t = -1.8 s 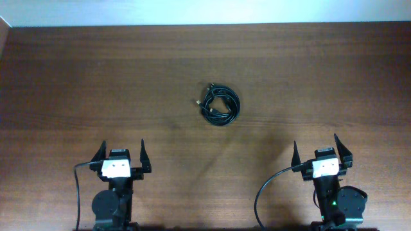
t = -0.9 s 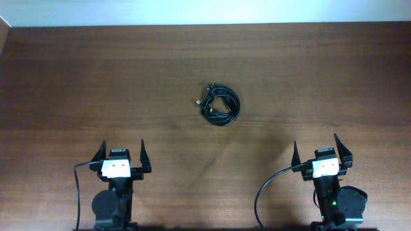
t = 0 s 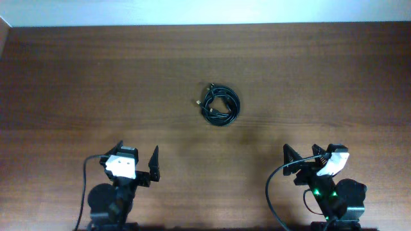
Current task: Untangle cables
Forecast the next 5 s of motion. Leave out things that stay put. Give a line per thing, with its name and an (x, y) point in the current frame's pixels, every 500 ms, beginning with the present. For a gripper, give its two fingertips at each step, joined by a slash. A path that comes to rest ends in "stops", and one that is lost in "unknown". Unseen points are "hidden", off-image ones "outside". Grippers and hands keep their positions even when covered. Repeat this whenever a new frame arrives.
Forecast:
short black cable: (221, 105) (221, 105) (221, 105) (221, 105) (221, 100) (221, 87) (219, 70) (211, 47) (209, 46) (227, 51) (265, 57)
long black cable: (220, 105) (220, 105) (220, 105) (220, 105) (220, 100) (220, 87) (218, 70) (210, 47) (208, 46) (208, 53) (198, 64)
looped black cable: (221, 105) (221, 105) (221, 105) (221, 105) (221, 100) (221, 88) (219, 71) (211, 47) (209, 47) (222, 53) (247, 63)
robot's left gripper: (122, 142)/(155, 146) (151, 102)/(179, 111) (118, 87)/(154, 86) (119, 88)/(155, 88) (195, 82)/(220, 92) (194, 98)/(217, 107) (204, 40)/(204, 40) (193, 41)/(193, 41) (191, 39)/(191, 39) (196, 43)/(196, 43) (197, 42)/(197, 42)
robot's right gripper: (287, 145)/(312, 145) (276, 126)/(307, 129) (248, 86)/(280, 80) (221, 109)/(247, 99) (282, 68)/(315, 67) (292, 68)/(326, 68) (292, 69)/(325, 68) (238, 41)/(267, 37) (229, 77)/(245, 53) (228, 47)/(248, 30) (241, 43)/(241, 43)

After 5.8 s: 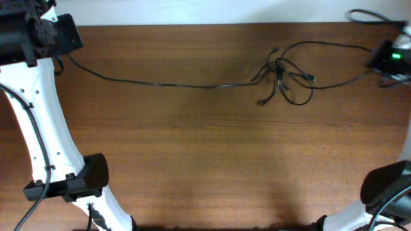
short black cable: (324, 66) (324, 56) (350, 85) (343, 83) (324, 71) (361, 36) (364, 41) (366, 46) (367, 50) stops
long black cable: (183, 82) (191, 98) (203, 113) (198, 112) (190, 119) (191, 118) (193, 116) stops
looped black cable: (287, 80) (283, 87) (312, 125) (289, 121) (282, 141) stops
robot's left gripper: (62, 40)/(62, 40) (84, 36)/(84, 36) (100, 35)/(100, 35) (105, 34)/(105, 34) (105, 34)/(105, 34) (110, 34)/(110, 34) (119, 25)/(119, 25) (119, 24)/(119, 24) (120, 26)/(120, 26) stops
robot's right gripper: (375, 62)/(375, 62) outside (320, 6)/(320, 6) outside (355, 30)/(355, 30) outside outside (362, 54)/(379, 63) (323, 55)/(353, 58) (287, 59)/(307, 38) (330, 15)/outside

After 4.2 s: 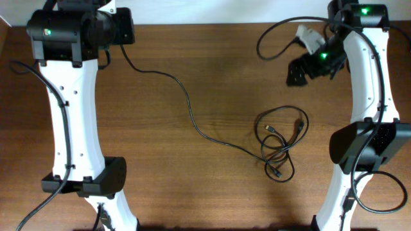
long black cable: (195, 114) (195, 116) (194, 117) (194, 117) (194, 118) (195, 119) (199, 113) (199, 107) (183, 118) (105, 158) (94, 160)
looped black cable: (282, 141) (282, 141) (282, 141) (282, 141) (282, 141) (282, 145) (299, 121) (339, 85) (375, 103) (380, 101) (395, 112)
robot's left gripper: (120, 26)/(120, 26) (120, 28)/(120, 28) (120, 33)/(120, 33) (120, 30)/(120, 30) (120, 34)/(120, 34) (120, 34)/(120, 34) (120, 36)/(120, 36) (91, 38)/(91, 38) outside outside (11, 59)/(11, 59)
robot's right gripper: (288, 83)/(311, 73) outside (313, 54)/(345, 30) (288, 120)/(310, 109) (289, 118)/(307, 108) (290, 120)/(307, 113) (305, 107)/(305, 107) (384, 30)/(384, 30) outside outside outside

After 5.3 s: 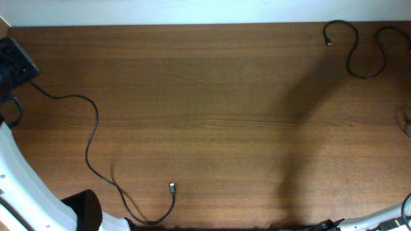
long black cable: (100, 155) (106, 155) (113, 155) (149, 156) (196, 156) (207, 157) (207, 157) (207, 157) (217, 152) (296, 126) (372, 138)
robot's left gripper: (12, 59)/(12, 59) (41, 55)/(41, 55) (42, 57)/(42, 57) (219, 32)/(219, 32) (264, 68)/(292, 83) (124, 3)/(173, 4) (107, 6)/(157, 6) (102, 11)/(151, 11) stops
robot's right gripper: outside outside outside (371, 42)/(408, 44) (371, 42)/(408, 45) (299, 16)/(338, 13) (294, 41)/(330, 35) (256, 113)/(282, 129) (258, 149)/(259, 149) (379, 81)/(379, 81) outside

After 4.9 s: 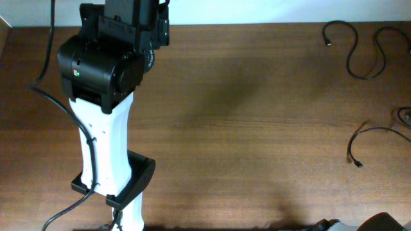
long black cable: (380, 141) (332, 123) (327, 118) (334, 121) (340, 125) (344, 127) (344, 127) (346, 114) (351, 104) (358, 100) (382, 114)
robot's left gripper: (100, 13)/(150, 14) (106, 14)/(155, 15) (111, 14)/(159, 15) (111, 14)/(159, 16) (113, 15)/(161, 17) stops
robot's right gripper: outside (405, 107)/(405, 107) (383, 129)/(383, 129) (360, 105)/(384, 123) (287, 99)/(304, 121) (260, 103)/(274, 120) (287, 112)/(293, 119) (294, 77)/(294, 77) (337, 62)/(337, 62) (359, 126)/(359, 126) (399, 158)/(399, 158)

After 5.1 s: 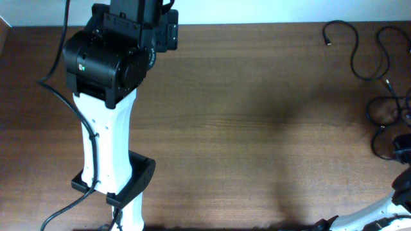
robot's left gripper: (115, 16)/(162, 19) (115, 16)/(162, 19) (115, 16)/(162, 19) (115, 16)/(162, 19) (115, 16)/(163, 20) (115, 16)/(163, 20) (115, 16)/(163, 20) (121, 5)/outside (55, 113)/(98, 94) (100, 146)/(123, 133) (102, 148)/(127, 135)
robot's right gripper: (401, 161)/(401, 161) (378, 131)/(396, 157) (296, 73)/(331, 64) (292, 59)/(329, 46) (312, 107)/(362, 97) (298, 137)/(336, 130) (293, 142)/(329, 135) stops

